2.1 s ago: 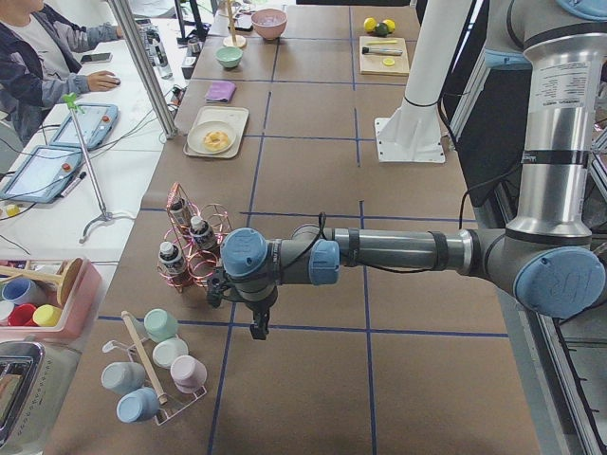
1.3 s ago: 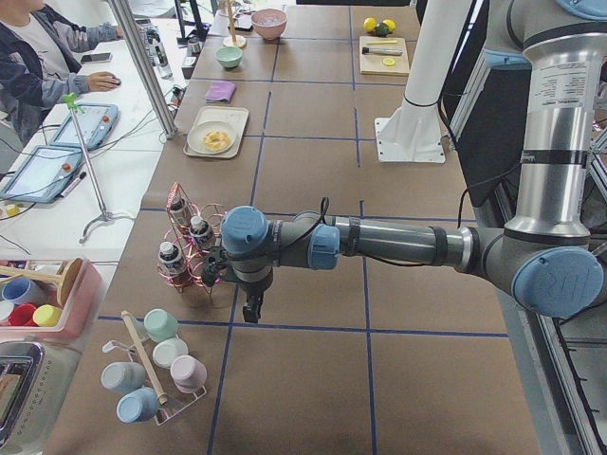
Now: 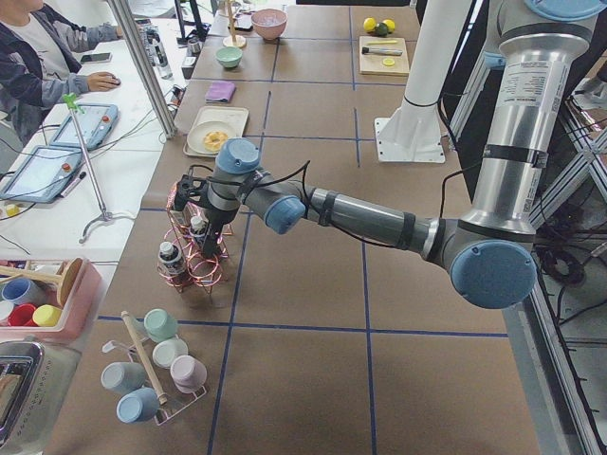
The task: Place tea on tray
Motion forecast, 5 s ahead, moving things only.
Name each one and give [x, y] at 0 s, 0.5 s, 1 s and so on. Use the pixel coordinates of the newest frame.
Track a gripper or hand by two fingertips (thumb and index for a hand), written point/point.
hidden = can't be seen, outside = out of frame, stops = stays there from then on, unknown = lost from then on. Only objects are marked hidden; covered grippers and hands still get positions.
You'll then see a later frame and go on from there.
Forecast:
hand on the right: [127, 35]/[134, 30] [136, 32]/[144, 28] [145, 29]/[154, 25] stops
robot's left gripper: [206, 251]/[214, 223] [202, 238]/[210, 214] [199, 229]/[207, 205] [192, 230]/[200, 205] [191, 235]/[198, 211] [192, 237]/[200, 213] [193, 236]/[200, 213] [194, 234]/[200, 213] stops

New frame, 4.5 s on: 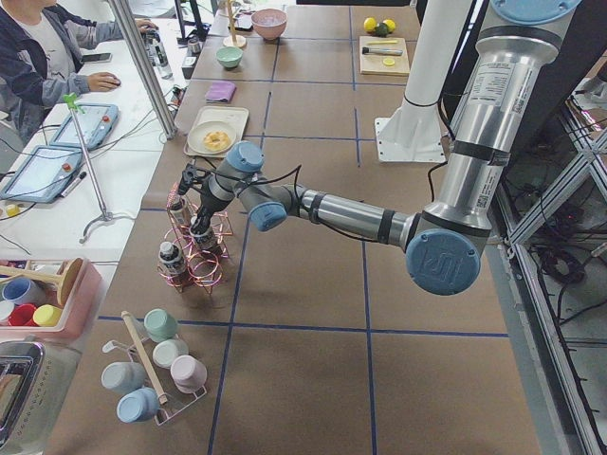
tea bottle with white cap: [206, 239] [206, 239] [206, 239] [206, 238] [207, 231] [212, 219] [223, 199] [233, 179] [246, 158] [264, 133] [274, 122]
robot's left gripper: [195, 230]/[199, 215] [195, 230]/[199, 215] [194, 231]/[199, 217] [195, 227]/[198, 218] [195, 223]/[198, 214] [196, 209]/[199, 200] [196, 193]/[199, 184] [211, 167]/[213, 158] [237, 139]/[239, 131] [263, 113]/[263, 107] [268, 101]/[268, 95]

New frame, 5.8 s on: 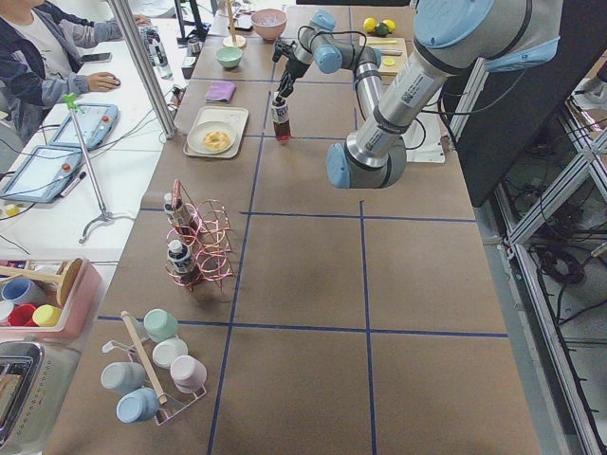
hand on the right: [143, 26]/[151, 22] [104, 18]/[107, 13] [65, 11]/[63, 3] [55, 9]/[52, 2] stops
robot's left gripper: [277, 102]/[278, 97] [280, 102]/[280, 97] [280, 103]/[280, 95] [282, 98]/[284, 84] [280, 114]/[284, 99] [268, 163]/[277, 149] [265, 241]/[276, 217] [271, 323]/[281, 288] [283, 341]/[290, 304] stops
robot's right gripper: outside outside outside outside outside [292, 3]/outside [289, 23]/[289, 20] [293, 43]/[294, 37] [300, 68]/[301, 58] [288, 86]/[290, 73] [280, 102]/[281, 88]

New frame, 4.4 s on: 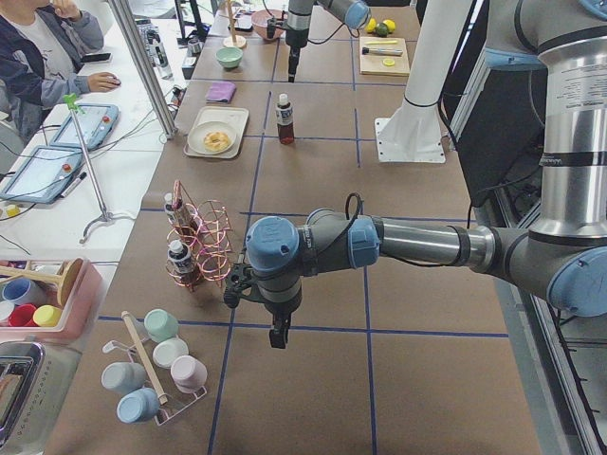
tea bottle with white cap: [285, 120] [285, 120] [285, 120] [285, 120] [285, 120] [285, 120] [285, 120] [277, 107] [264, 96] [237, 89] [221, 87]
hand on the right: [56, 12]/[51, 3] [53, 12]/[50, 3] [54, 16]/[50, 7] [59, 21]/[55, 11] [87, 25]/[89, 18] [116, 30]/[122, 24] [144, 34]/[154, 30] stops
robot's right gripper: [290, 83]/[292, 71] [281, 100]/[282, 86] [279, 104]/[280, 92] [280, 104]/[281, 94] [280, 103]/[281, 94] [281, 104]/[281, 95] [281, 103]/[281, 98] [281, 93]/[281, 88] [259, 70]/[260, 65] [224, 63]/[226, 58] [213, 67]/[215, 62]

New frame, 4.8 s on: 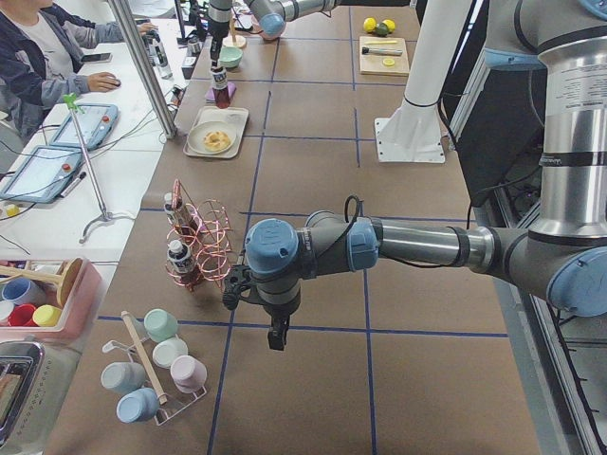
tea bottle with white cap: [220, 85] [223, 90] [227, 94] [230, 98] stops
hand on the right: [147, 32]/[157, 27] [139, 39]/[148, 37] [131, 46]/[139, 47] [124, 51]/[131, 56] stops
robot's left gripper: [282, 341]/[289, 304] [281, 340]/[289, 302] [280, 340]/[288, 303] [279, 341]/[287, 304] [279, 341]/[287, 304] [278, 341]/[287, 304] [278, 341]/[287, 303] [278, 341]/[287, 303] [280, 342]/[287, 305] [285, 337]/[289, 301] [289, 329]/[295, 296]
robot's right gripper: [214, 65]/[215, 60] [215, 71]/[217, 66] [220, 77]/[222, 73] [221, 79]/[222, 74] [222, 80]/[223, 75] [222, 81]/[224, 74] [219, 75]/[222, 65] [225, 54]/[227, 43] [256, 29]/[253, 19] [288, 20]/[283, 10] [314, 10]/[311, 1]

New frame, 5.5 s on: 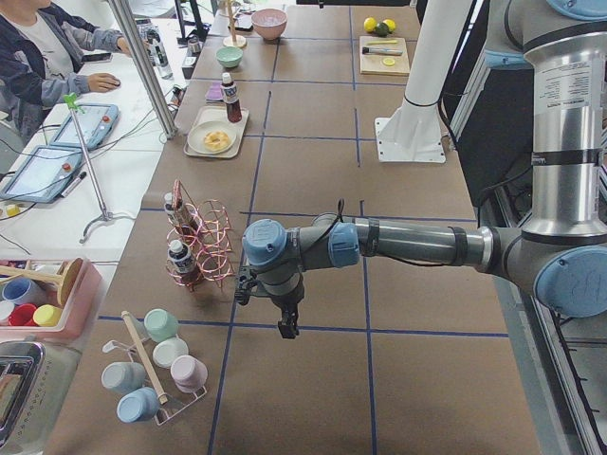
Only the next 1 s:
hand on the right: [125, 49]/[132, 54] [121, 43]/[128, 47] [119, 38]/[126, 42]

